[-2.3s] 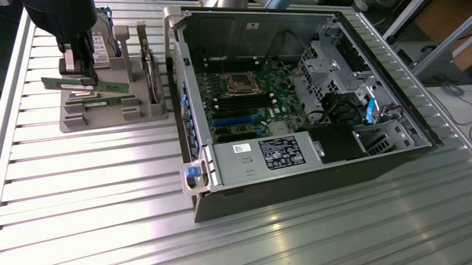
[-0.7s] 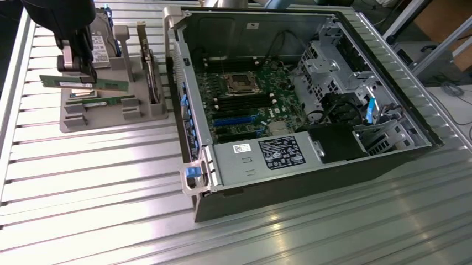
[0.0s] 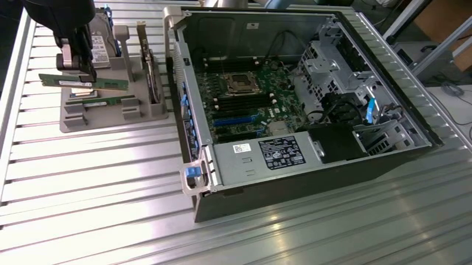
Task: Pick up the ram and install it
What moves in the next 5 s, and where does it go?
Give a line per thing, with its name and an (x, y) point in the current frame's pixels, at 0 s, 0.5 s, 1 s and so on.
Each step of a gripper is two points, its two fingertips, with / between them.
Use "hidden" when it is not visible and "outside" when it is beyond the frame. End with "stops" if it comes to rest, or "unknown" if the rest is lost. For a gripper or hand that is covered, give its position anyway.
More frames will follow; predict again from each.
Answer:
green RAM stick: (84, 82) (84, 82) (84, 82) (84, 82) (83, 81) (82, 79) (81, 77) (80, 75) (80, 74) stops
black gripper: (88, 82)/(88, 79) (88, 82)/(88, 79) (88, 82)/(88, 79) (87, 81)/(88, 78) (87, 81)/(88, 78) (86, 79)/(87, 76) (85, 77)/(86, 74) (84, 74)/(85, 71) (84, 73)/(84, 70) stops

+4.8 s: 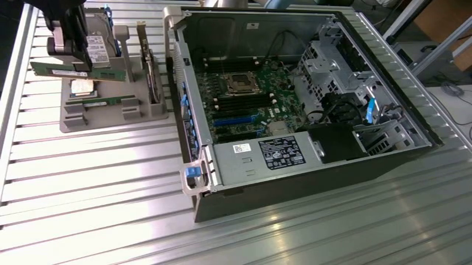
green RAM stick: (79, 71) (78, 70) (78, 69) (77, 68) (76, 67) (75, 65) (75, 64) (74, 62) (73, 60) (72, 58) (71, 56)
black gripper: (83, 71)/(83, 68) (82, 69)/(83, 66) (82, 68)/(82, 65) (81, 67)/(82, 64) (81, 65)/(81, 62) (80, 64)/(81, 61) (79, 62)/(80, 59) (78, 60)/(79, 57) (77, 58)/(78, 55) (76, 56)/(76, 53) (74, 53)/(75, 50)

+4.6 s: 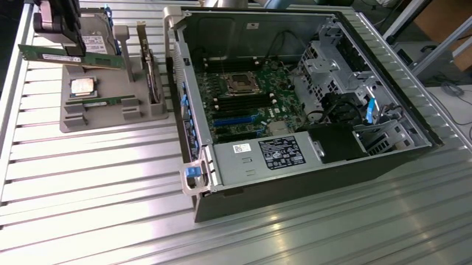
green RAM stick: (72, 57) (71, 55) (69, 52) (67, 48) (65, 44) (65, 43) (67, 43) (70, 43) (78, 42) (87, 42) (95, 41)
black gripper: (75, 55)/(76, 52) (74, 53)/(75, 50) (73, 50)/(74, 47) (72, 46)/(72, 43) (70, 42)/(71, 39) (71, 40)/(71, 37) (73, 40)/(74, 37) (76, 39)/(77, 36) (85, 39)/(86, 36) (93, 39)/(94, 36) (102, 38)/(103, 36)

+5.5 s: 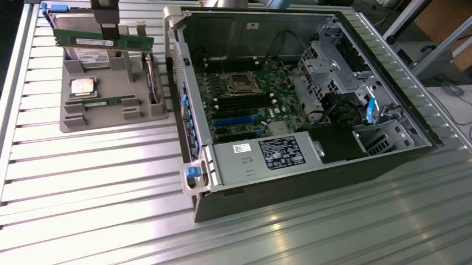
green RAM stick: (104, 40) (110, 40) (115, 40) (121, 40) (126, 40) (132, 39) (139, 39) (144, 39) (148, 38) (153, 38) (158, 38)
black gripper: (111, 38)/(111, 35) (116, 38)/(117, 35) (122, 38)/(123, 35) (129, 37)/(129, 35) (133, 37)/(134, 34) (140, 36)/(140, 33) (146, 36)/(147, 33) (151, 36)/(152, 33) (156, 36)/(157, 33) (162, 36)/(162, 33) (167, 35)/(167, 32)

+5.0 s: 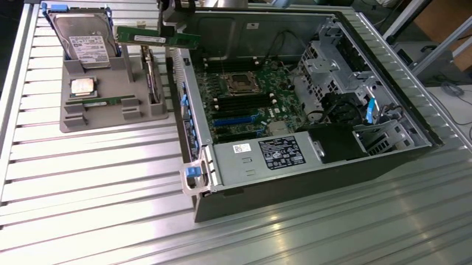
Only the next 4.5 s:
green RAM stick: (158, 38) (163, 38) (168, 38) (172, 38) (177, 38) (184, 38) (190, 38) (195, 38) (201, 37) (207, 37)
black gripper: (167, 35)/(167, 32) (172, 35)/(173, 32) (177, 35)/(178, 32) (182, 35)/(183, 32) (186, 35)/(187, 32) (194, 35)/(194, 32) (200, 35)/(201, 32) (205, 35)/(206, 32) (210, 35)/(211, 32) (216, 35)/(217, 32)

